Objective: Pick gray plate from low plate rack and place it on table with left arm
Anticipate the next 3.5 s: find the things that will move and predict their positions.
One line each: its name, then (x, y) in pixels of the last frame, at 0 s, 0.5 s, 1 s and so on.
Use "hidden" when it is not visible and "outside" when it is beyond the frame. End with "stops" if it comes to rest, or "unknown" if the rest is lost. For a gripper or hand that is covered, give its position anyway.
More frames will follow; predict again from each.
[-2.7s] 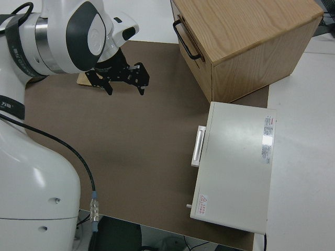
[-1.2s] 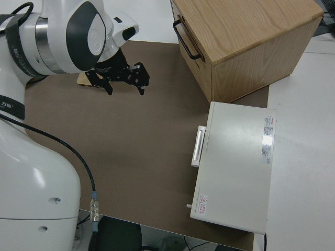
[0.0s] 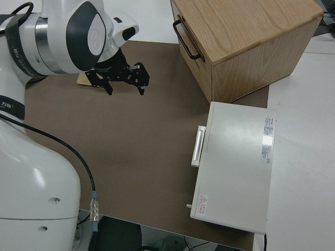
gray plate: hidden hidden hidden (13, 120) (18, 120) (22, 121) stops

